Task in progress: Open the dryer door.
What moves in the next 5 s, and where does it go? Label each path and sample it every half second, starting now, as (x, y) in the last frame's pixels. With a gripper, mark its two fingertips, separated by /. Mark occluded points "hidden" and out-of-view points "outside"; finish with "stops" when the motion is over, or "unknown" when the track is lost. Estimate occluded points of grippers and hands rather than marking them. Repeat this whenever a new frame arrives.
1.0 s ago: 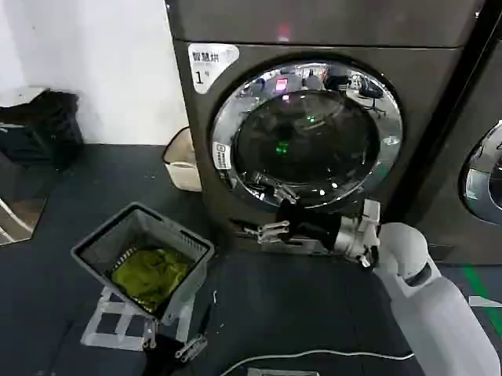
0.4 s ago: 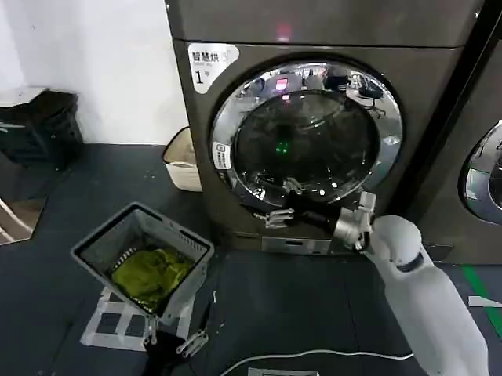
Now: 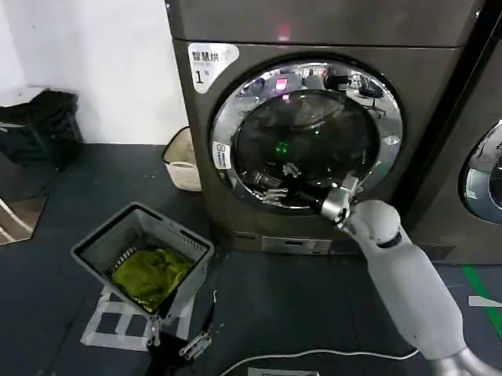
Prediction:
round chrome-rimmed dryer door: (307, 135) (307, 135) (307, 135) (306, 141) (306, 149) (312, 163) (317, 174) (321, 179) (329, 186) (344, 198) (358, 210)
left gripper: (162, 302)/(214, 302) (159, 305)/(213, 305) (155, 304)/(211, 302) (146, 288)/(190, 292) (138, 270)/(172, 279) (135, 241)/(169, 247) (155, 214)/(184, 223) (187, 197)/(212, 209) (222, 192)/(245, 207) (265, 200)/(285, 216) (307, 207)/(326, 225)
right gripper: (244, 185)/(264, 162) (227, 179)/(246, 160) (220, 177)/(237, 160) (219, 194)/(235, 169) (224, 214)/(237, 181) (252, 244)/(255, 207) (292, 256)/(290, 216) (346, 244)/(354, 211) (393, 236)/(413, 209) outside outside

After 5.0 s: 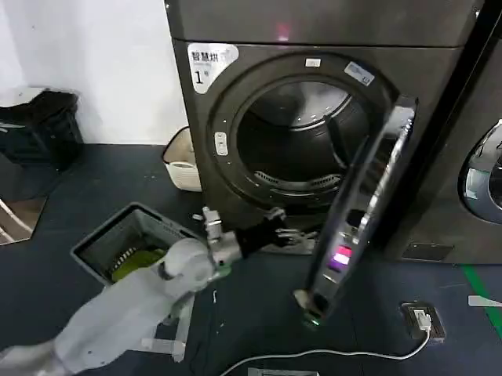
round chrome-rimmed dryer door: (358, 210) (411, 228) (450, 228) (469, 223) (475, 219) stops
left gripper: (307, 207)/(326, 225) (354, 209)/(374, 234) (400, 208)/(421, 235) (419, 202)/(442, 227) (392, 169)/(419, 194) (329, 156)/(355, 179) (264, 174)/(288, 195) (206, 210)/(224, 235) (146, 240)/(155, 267) (116, 251)/(123, 279) (106, 250)/(115, 277)

